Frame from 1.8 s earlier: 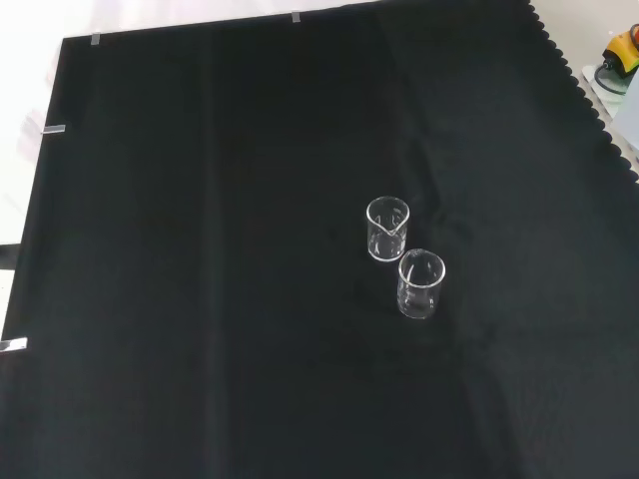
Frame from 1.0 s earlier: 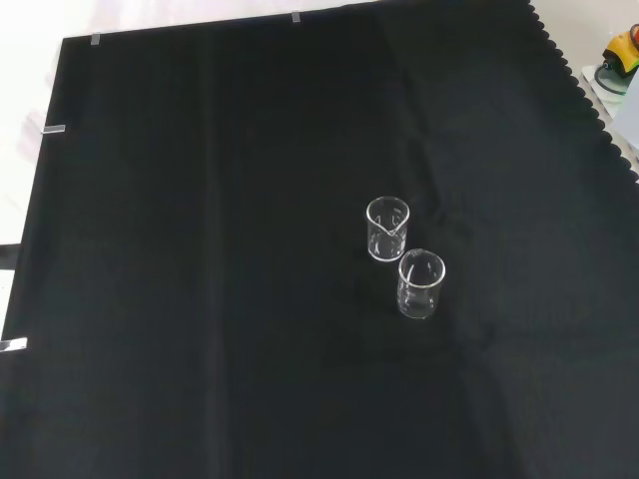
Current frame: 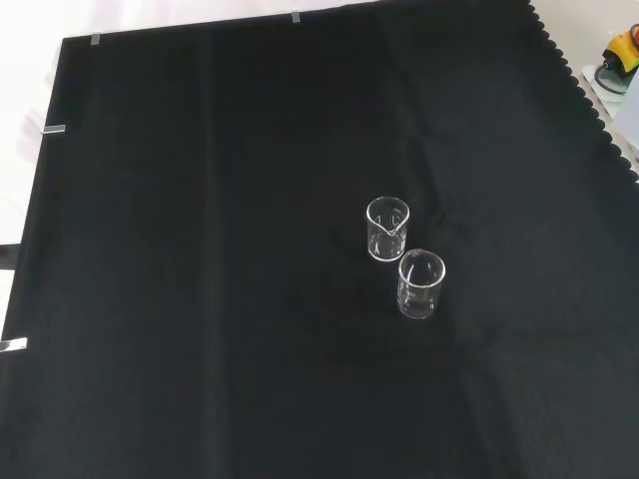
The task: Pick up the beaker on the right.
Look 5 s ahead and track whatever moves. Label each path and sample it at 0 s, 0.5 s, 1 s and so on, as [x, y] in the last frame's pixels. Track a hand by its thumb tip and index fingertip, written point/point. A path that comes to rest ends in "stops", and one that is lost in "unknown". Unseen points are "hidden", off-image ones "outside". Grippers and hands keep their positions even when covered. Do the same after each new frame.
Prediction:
white and black robot hand: outside outside outside [449, 37]/[369, 10] [442, 66]/[362, 45] [440, 76]/[359, 59] [440, 96]/[360, 85] [442, 128]/[361, 124] [443, 161]/[363, 164] [438, 169]/[359, 173] [433, 177]/[354, 182]

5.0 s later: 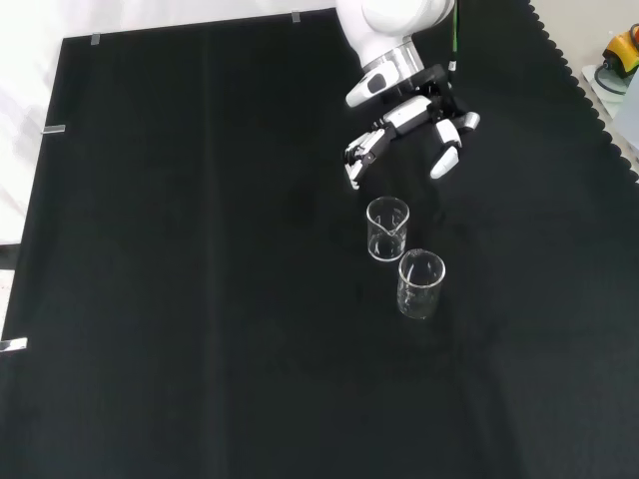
white and black robot hand: [433, 177]/[354, 182] [431, 184]/[354, 188] [429, 191]/[353, 195] [426, 198]/[352, 202] [422, 206]/[348, 212] [419, 213]/[347, 222] [419, 216]/[348, 225] [419, 220]/[348, 229] [417, 224]/[349, 233] [417, 226]/[350, 235] [417, 229]/[352, 237]

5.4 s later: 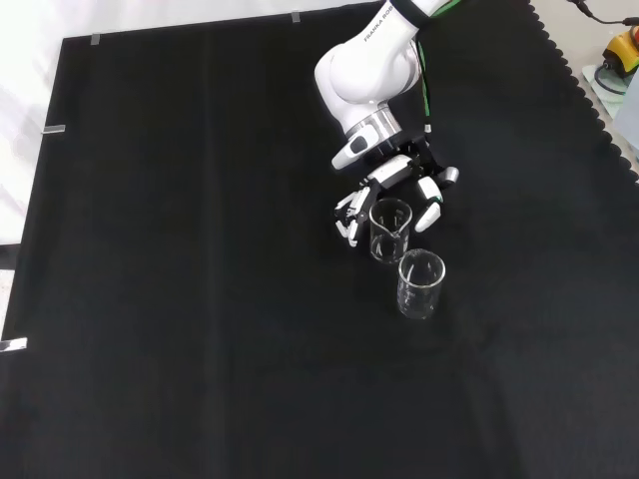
clear glass beaker: [390, 231] [392, 232] [393, 232] [396, 232] [398, 229] [399, 222] [402, 217] [405, 212] [408, 207] [409, 204] [410, 202]
white and black robot hand: [417, 231]/[353, 238] [417, 232]/[361, 242] [419, 234]/[367, 243] [424, 236]/[371, 241] [428, 234]/[374, 237] [431, 227]/[375, 231] [435, 221]/[378, 226] [438, 216]/[381, 221] [441, 211]/[384, 216] [442, 208]/[385, 214] [443, 206]/[386, 212]

